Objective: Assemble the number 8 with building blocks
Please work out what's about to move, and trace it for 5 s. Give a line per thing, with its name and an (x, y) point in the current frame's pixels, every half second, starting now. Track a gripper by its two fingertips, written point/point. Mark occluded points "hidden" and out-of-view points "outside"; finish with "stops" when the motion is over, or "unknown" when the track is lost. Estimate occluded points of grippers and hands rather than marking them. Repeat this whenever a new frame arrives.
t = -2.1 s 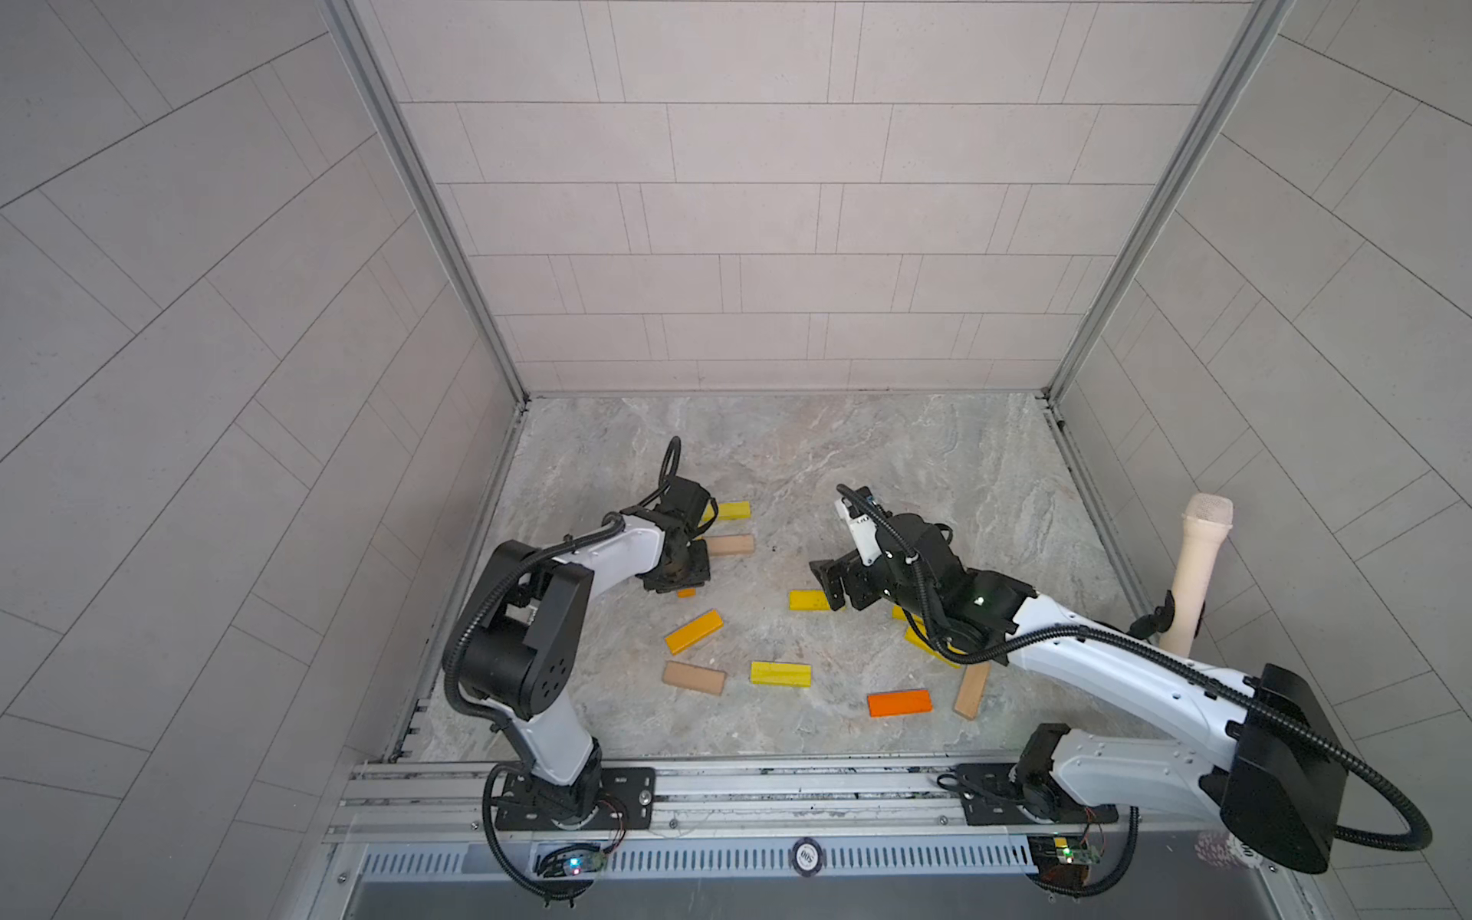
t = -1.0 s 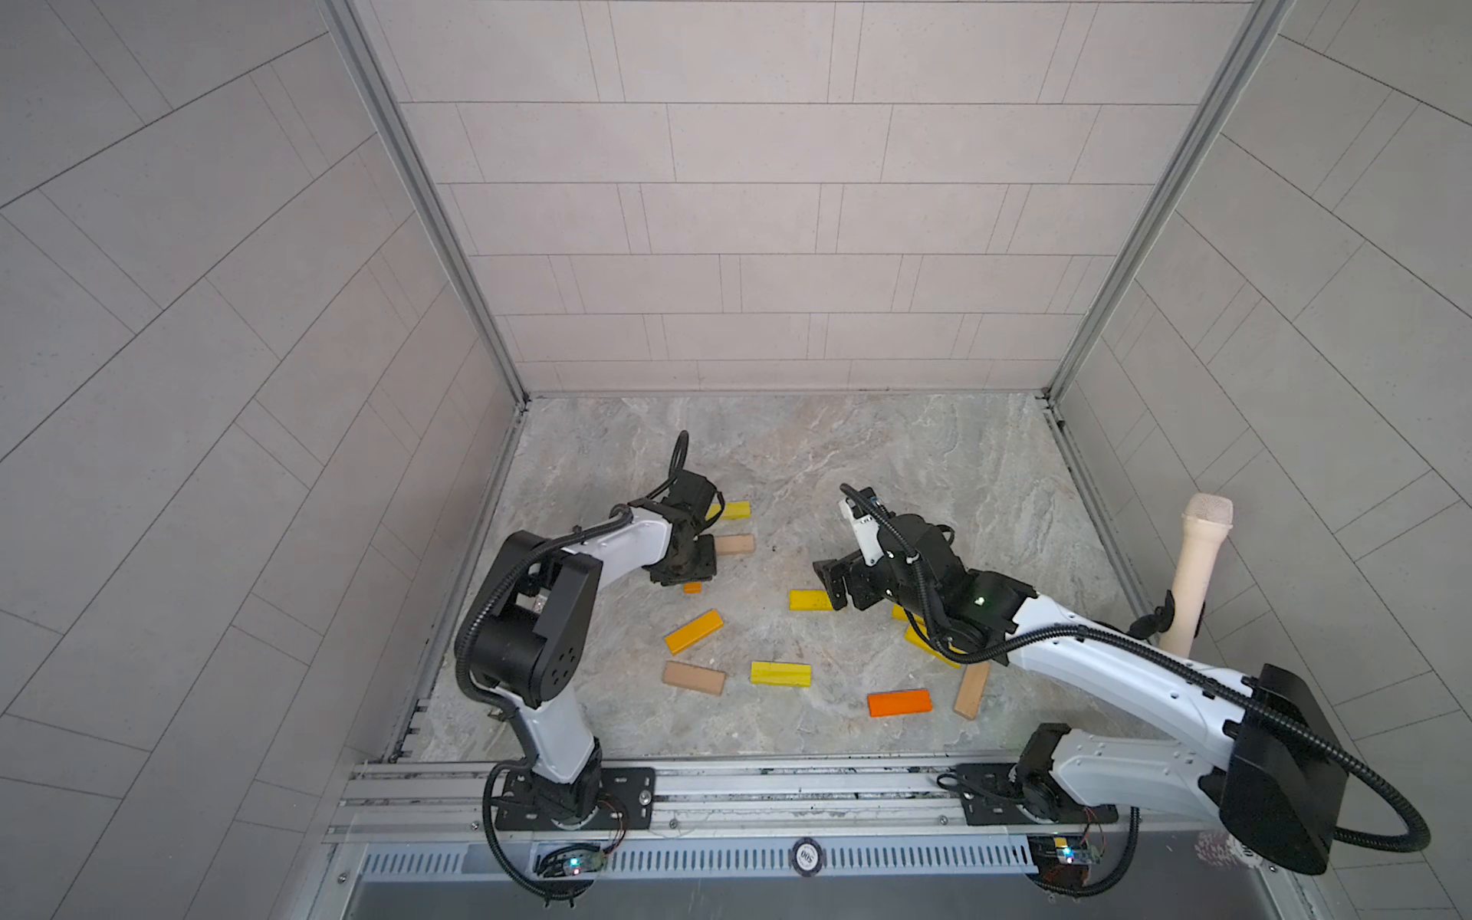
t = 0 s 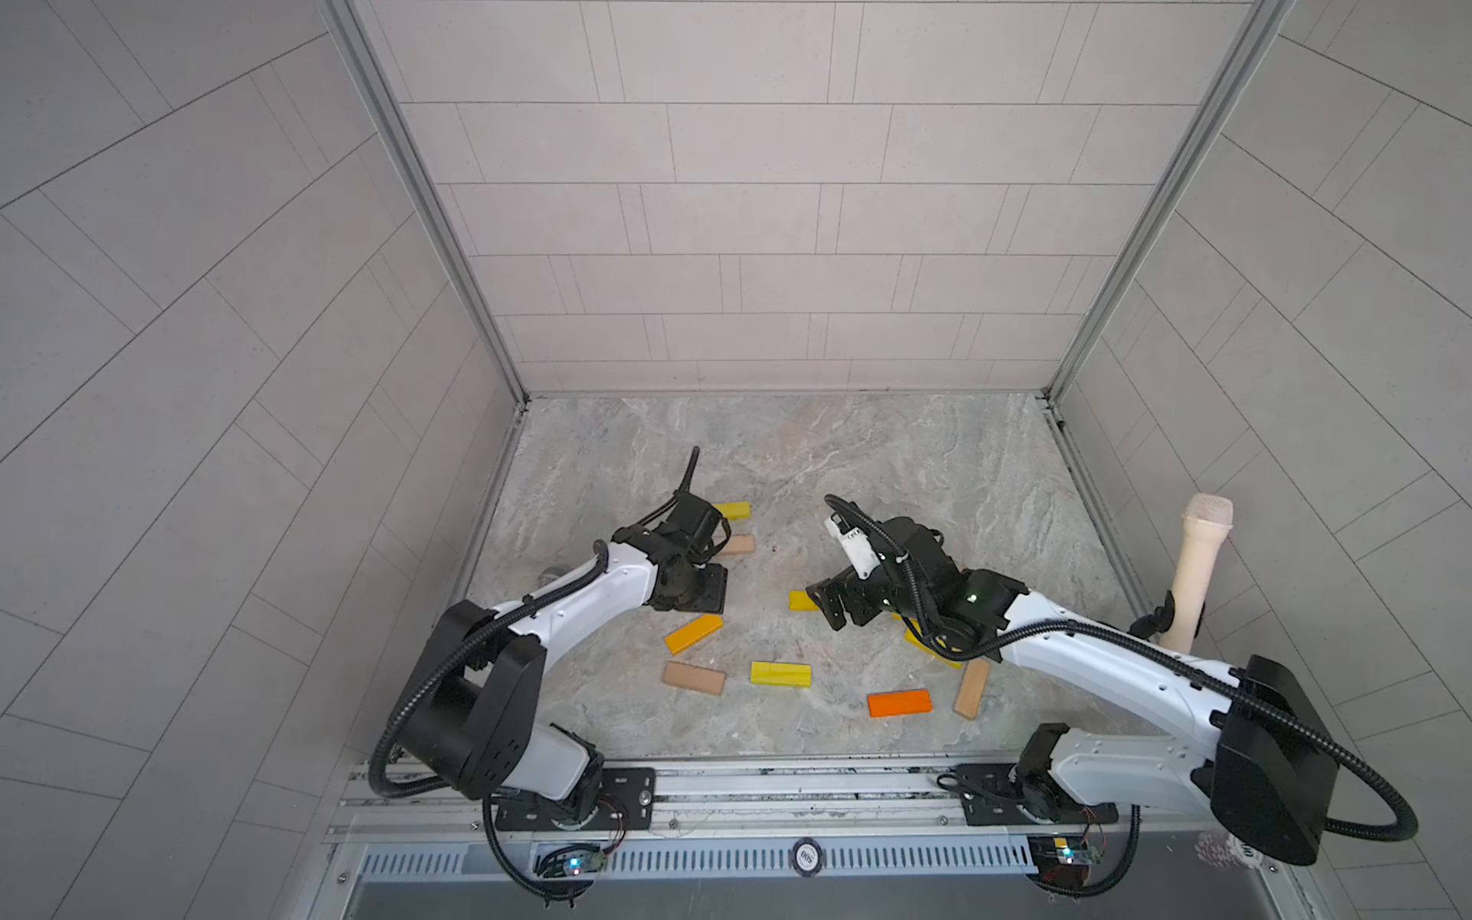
amber block: (692, 630) (692, 630) (713, 635) (764, 568) (785, 545) (794, 534) (794, 534) (794, 534) (794, 534) (794, 534) hidden
left gripper: (683, 609)/(718, 612) (685, 628)/(720, 639) (702, 626)/(729, 632) (750, 563)/(777, 568) (773, 542)/(800, 542) (780, 532)/(810, 530) (752, 515)/(777, 509) (712, 538)/(737, 529) (700, 556)/(727, 547) stops
right gripper: (810, 591)/(837, 628) (812, 593)/(839, 632) (812, 591)/(839, 630) (846, 563)/(862, 603) (853, 565)/(869, 601) (852, 562)/(868, 597) (825, 550)/(838, 583) (800, 531)/(805, 565) (785, 517)/(787, 552) (775, 517)/(779, 553) (773, 519)/(777, 556)

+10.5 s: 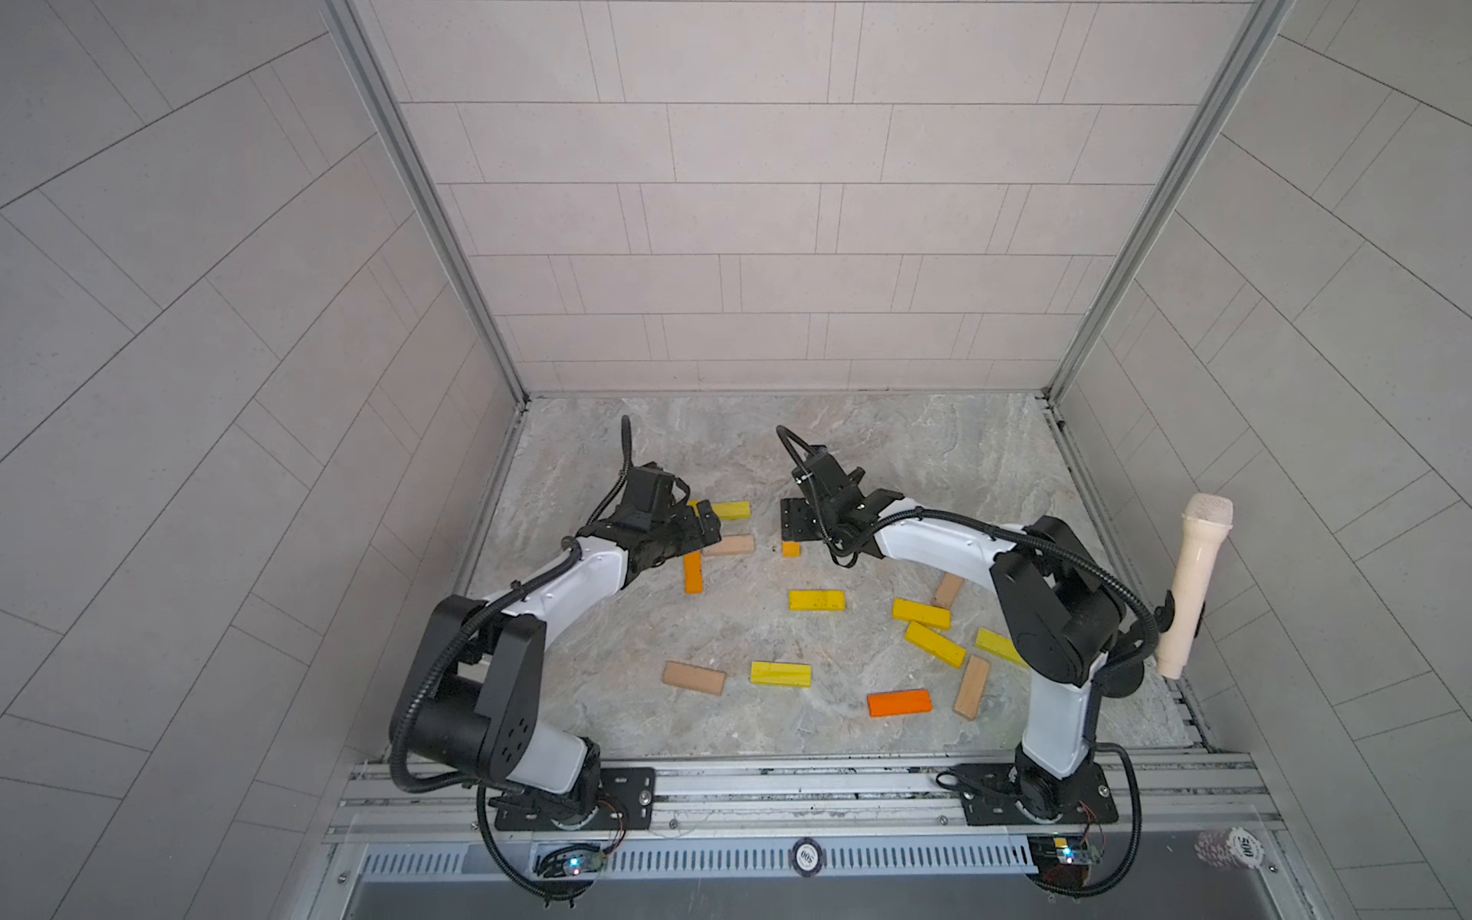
amber block: (789, 534) (789, 534) (789, 534) (789, 534) (787, 532) (779, 529) (768, 527) stops
right gripper: (782, 501)/(784, 540) (776, 509)/(779, 546) (773, 511)/(776, 547) (769, 514)/(773, 547) (767, 514)/(771, 546) (760, 510)/(763, 542) stops

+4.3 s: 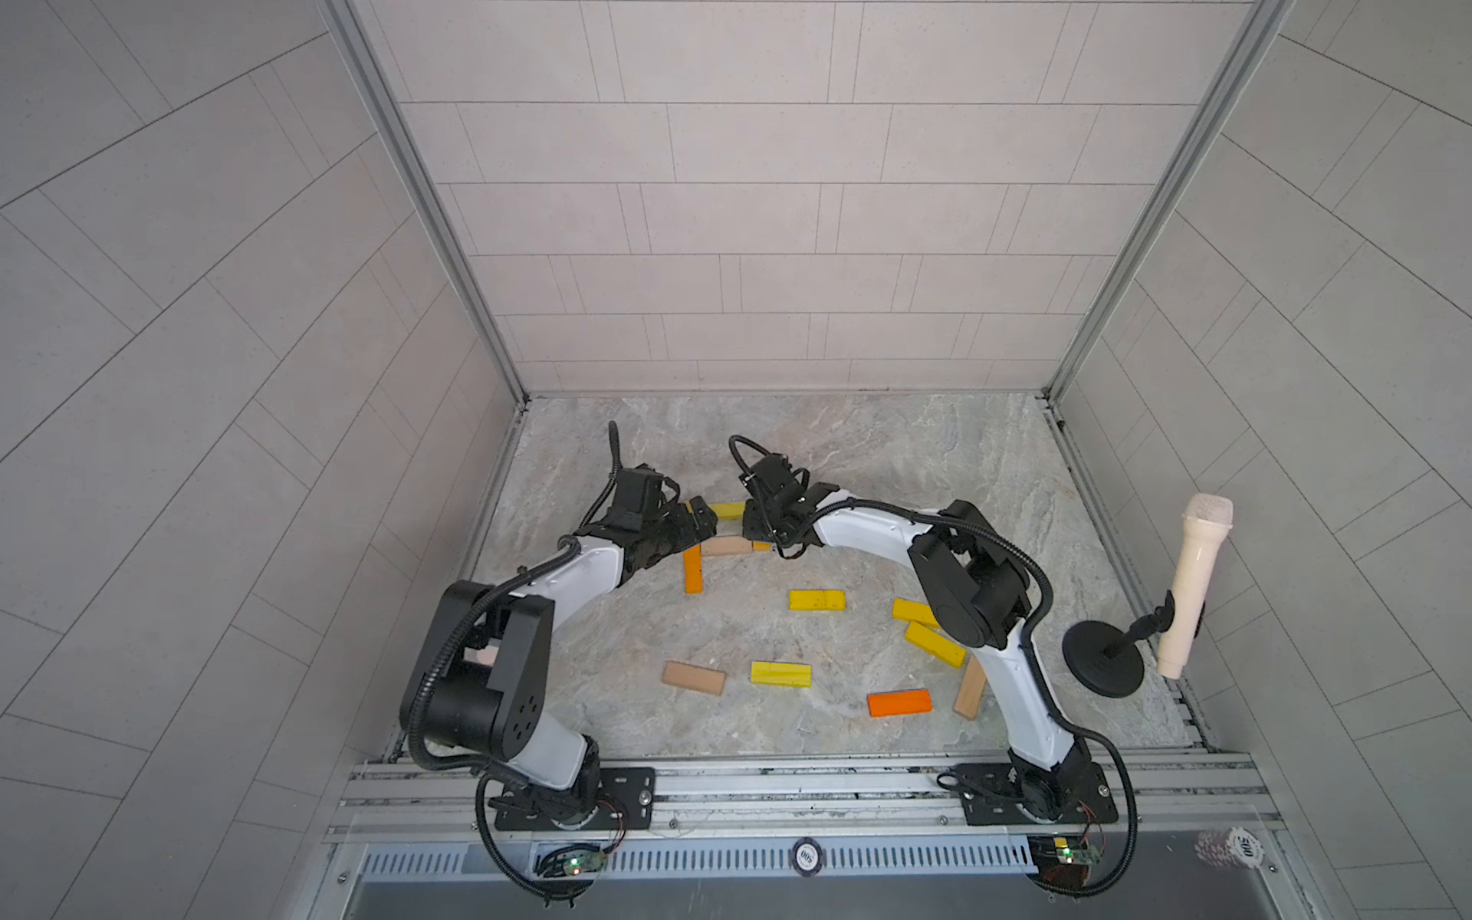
natural wood block: (692, 676) (692, 676) (692, 676) (695, 674) (703, 670) (711, 665) (715, 662) (717, 661) (724, 655) (731, 649) (752, 616)
left gripper: (690, 543)/(715, 531) (688, 553)/(712, 540) (688, 601)/(712, 588) (695, 649)/(724, 638) (703, 643)/(734, 633) (711, 638)/(744, 628) (706, 643)/(743, 636) (694, 665)/(735, 661) (705, 656)/(741, 654) (716, 648)/(747, 647) (738, 616)/(768, 616)
right gripper: (745, 506)/(747, 538) (749, 507)/(749, 540) (765, 514)/(769, 549) (787, 525)/(797, 563) (801, 534)/(813, 573) (815, 542)/(828, 583) (826, 550)/(838, 591) (831, 554)/(843, 595) (835, 551)/(846, 593) (838, 548)/(850, 590) (848, 544)/(858, 588)

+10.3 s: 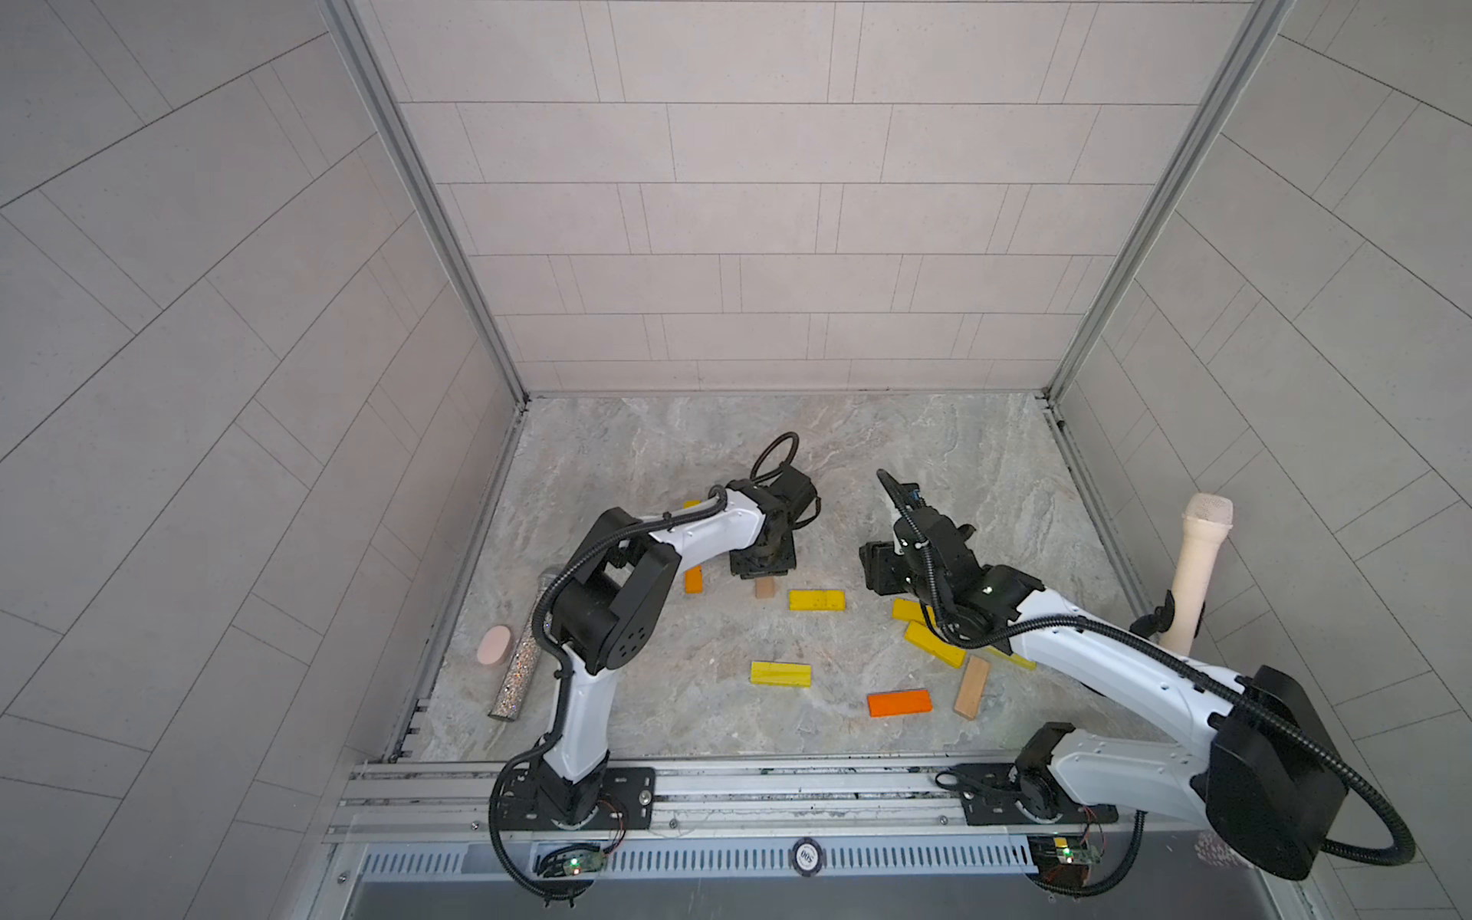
left gripper: (750, 577)/(780, 575) (748, 576)/(778, 574) (747, 575)/(777, 573) (745, 579)/(777, 576) (745, 591)/(777, 586) (752, 603)/(780, 597) (781, 607)/(798, 573) (795, 606)/(818, 573) (805, 609)/(834, 580) (812, 620)/(841, 599) (814, 619)/(844, 603)
right gripper: (862, 547)/(872, 591) (862, 547)/(872, 591) (862, 547)/(872, 591) (862, 555)/(874, 597) (863, 568)/(879, 611) (871, 582)/(885, 624) (882, 584)/(896, 631) (890, 586)/(904, 633) (897, 589)/(912, 638) (902, 596)/(920, 646) (909, 598)/(925, 651)

